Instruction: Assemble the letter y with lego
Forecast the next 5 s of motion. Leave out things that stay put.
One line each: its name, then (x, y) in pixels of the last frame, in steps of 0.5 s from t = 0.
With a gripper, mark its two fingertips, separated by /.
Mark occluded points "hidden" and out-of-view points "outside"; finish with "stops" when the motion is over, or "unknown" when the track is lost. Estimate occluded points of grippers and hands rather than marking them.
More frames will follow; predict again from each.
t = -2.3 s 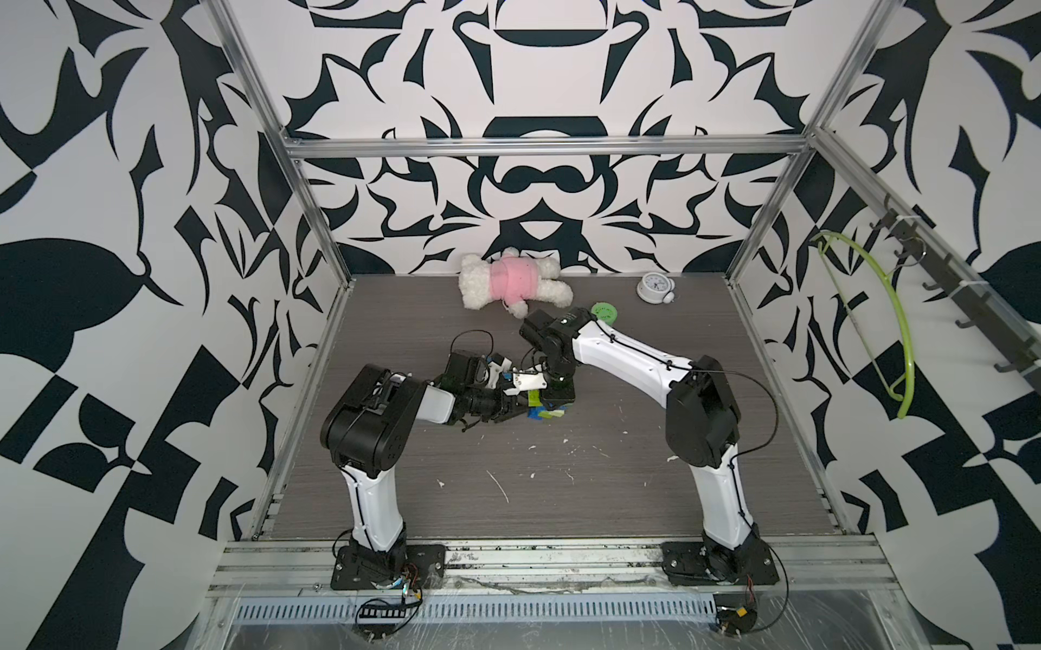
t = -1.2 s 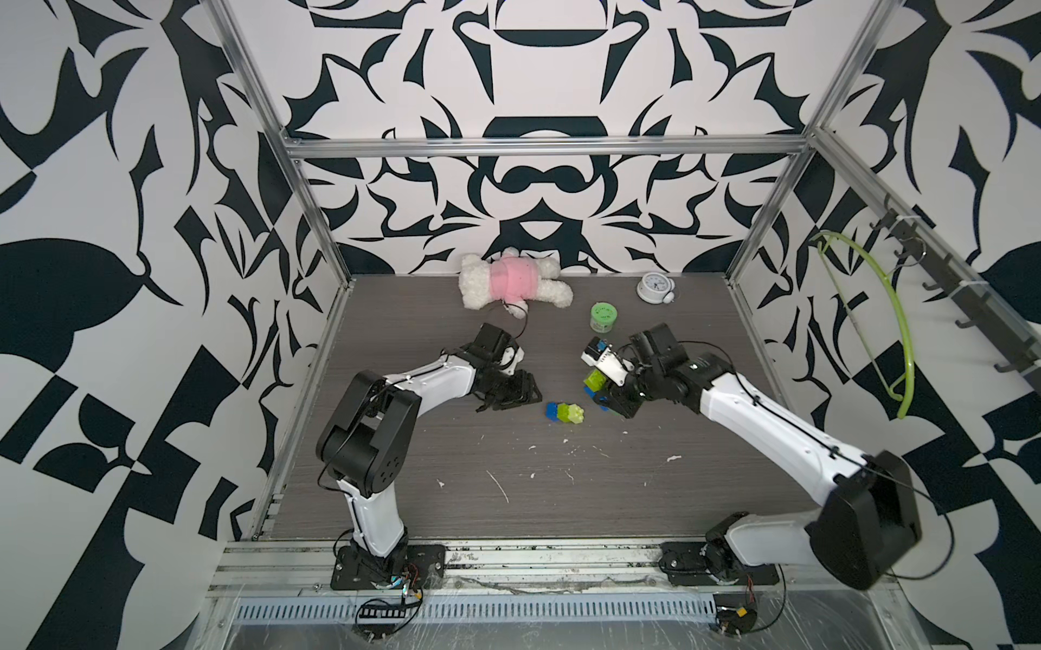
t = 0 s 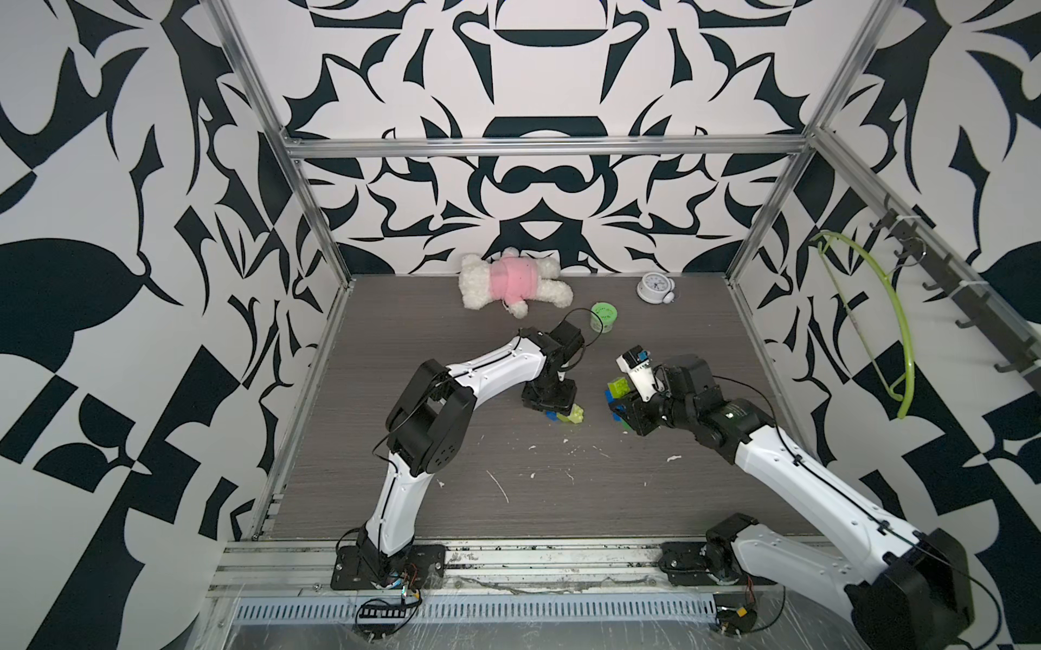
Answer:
lime, blue and green V-shaped lego piece: (621, 403) (621, 403) (620, 403) (614, 394) (606, 386) (594, 382) (585, 388) (576, 393) (573, 393) (572, 390) (578, 377)
robot's right gripper: (612, 405)/(622, 398) (611, 406)/(621, 400) (610, 406)/(620, 400) (604, 400)/(614, 394) (597, 392)/(606, 386) (587, 389)/(595, 383) (576, 398)/(580, 387) (572, 405)/(571, 393) (569, 403)/(568, 391) (569, 398)/(569, 386) (572, 388)/(576, 377)

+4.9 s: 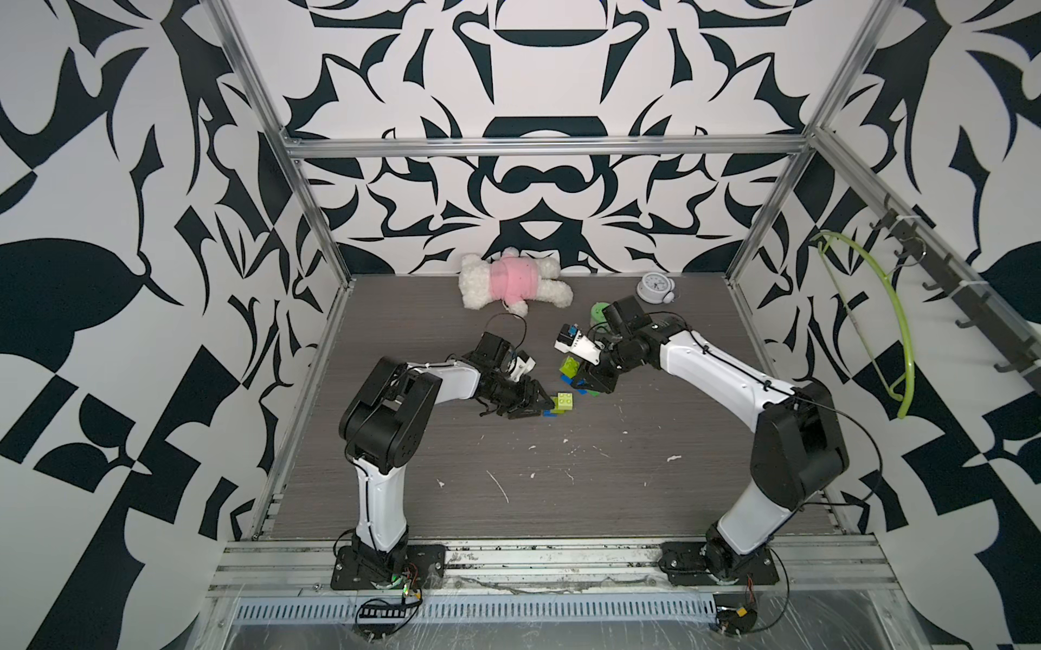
lime, blue and green V-shaped lego piece: (579, 375) (573, 386) (570, 388) (567, 391) stops
robot's right gripper: (573, 385)/(577, 375) (571, 395)/(573, 383) (568, 398)/(569, 386) stops

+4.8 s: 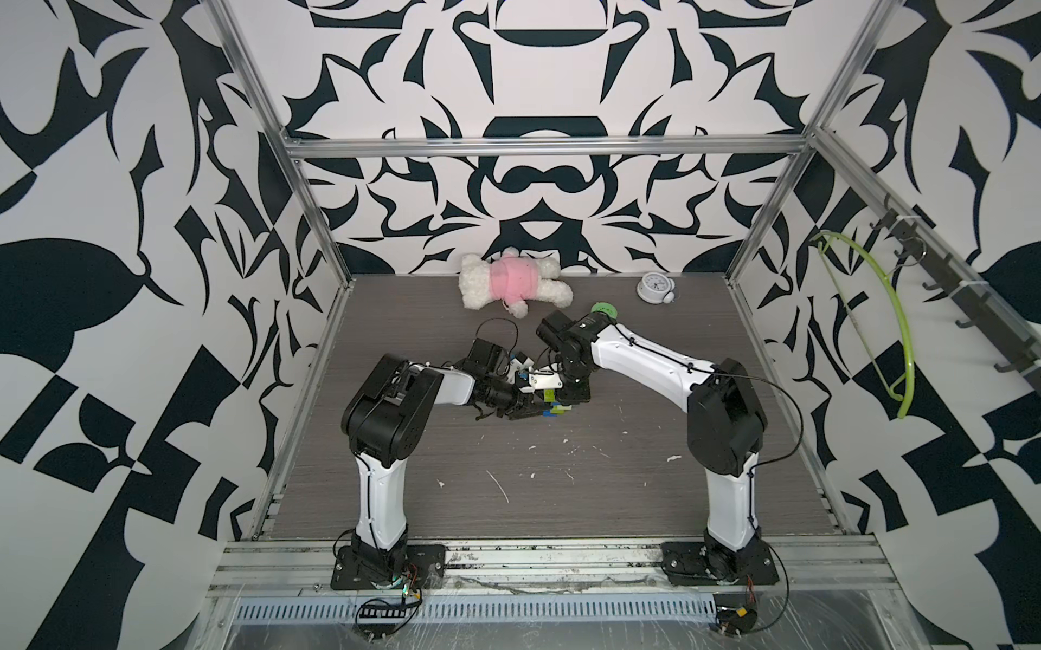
robot's right gripper: (566, 403)/(564, 391) (566, 403)/(565, 391) (565, 404)/(564, 392) (565, 404)/(564, 392) (565, 404)/(564, 391) (564, 410)/(563, 391) (560, 405)/(560, 381) (575, 376)/(586, 355) (602, 388)/(620, 366) (592, 404)/(602, 378) (584, 406)/(591, 376)

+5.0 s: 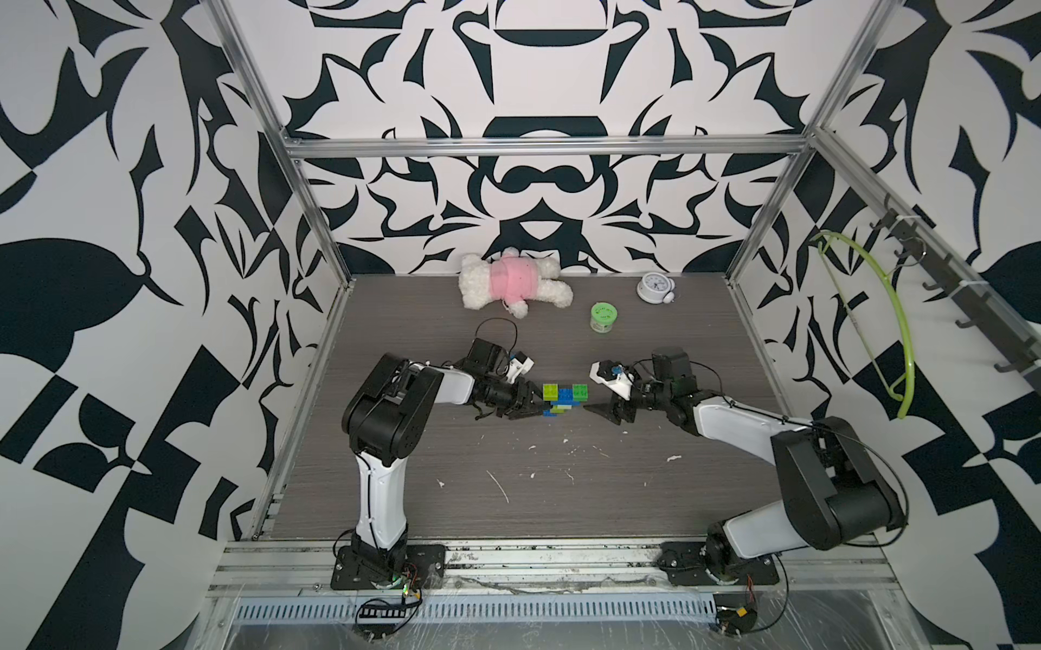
robot's right gripper: (585, 406)/(592, 377) (574, 409)/(579, 379) (569, 407)/(572, 380) (565, 406)/(567, 380) (564, 409)/(566, 385) stops

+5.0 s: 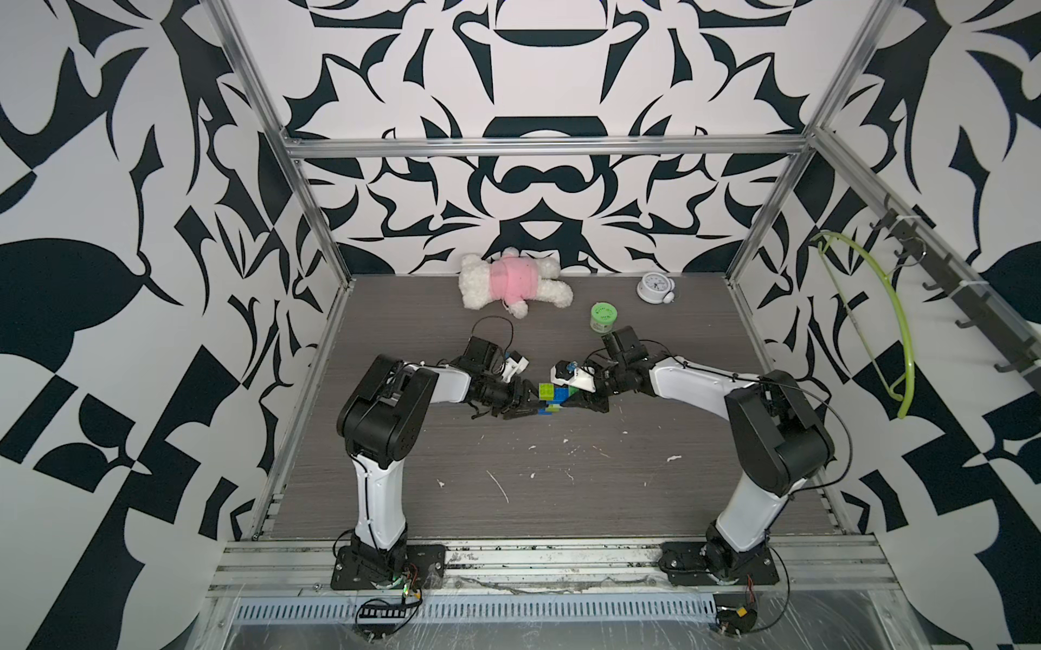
robot's left gripper: (535, 413)/(546, 406) (529, 413)/(540, 405) (520, 411)/(532, 404) (514, 411)/(526, 403) (508, 408)/(519, 399) (508, 408)/(519, 399) (507, 408)/(519, 399) (507, 408)/(519, 399) (507, 408)/(519, 399) (507, 408)/(518, 399) (483, 397)/(501, 388)
robot's right gripper: (562, 403)/(562, 390) (561, 402)/(561, 390) (561, 398)/(561, 387) (563, 397)/(563, 388) (562, 403)/(562, 399) (559, 406)/(560, 404) (557, 405)/(559, 404) (558, 404)/(560, 404) (561, 402)/(566, 403) (567, 391)/(577, 391) (590, 361)/(607, 356)

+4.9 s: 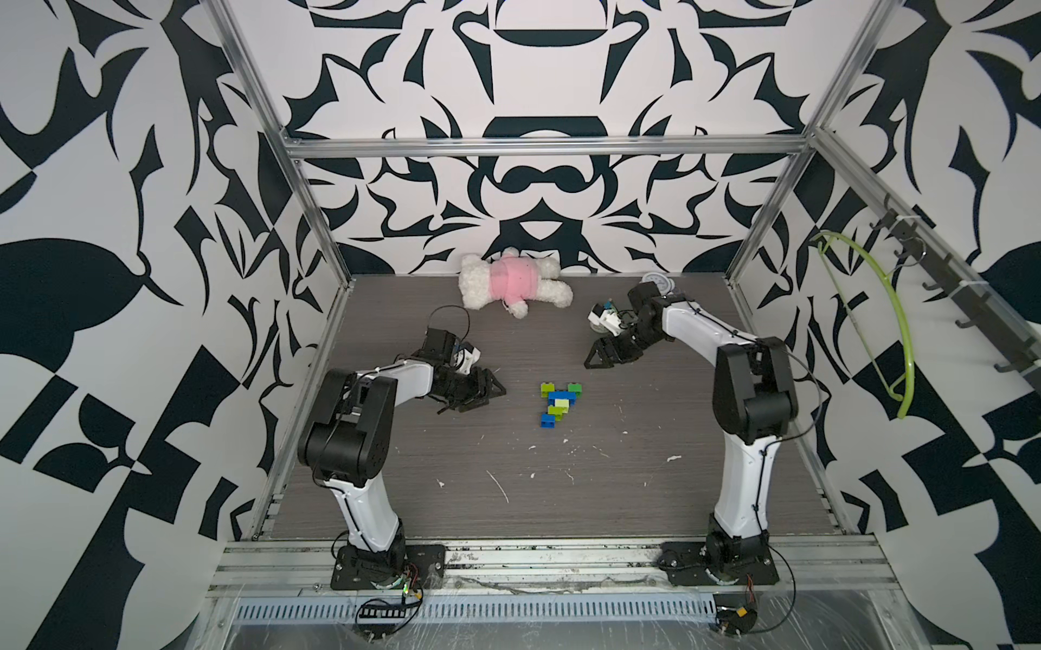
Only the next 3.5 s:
robot's left gripper: (490, 399)/(506, 390) (427, 364)/(458, 353) (386, 378)/(423, 371) (377, 365)/(415, 357) (378, 367)/(417, 360) stops
robot's right gripper: (585, 366)/(601, 362) (621, 361)/(656, 354) (653, 366)/(695, 365) (655, 376)/(697, 376) stops

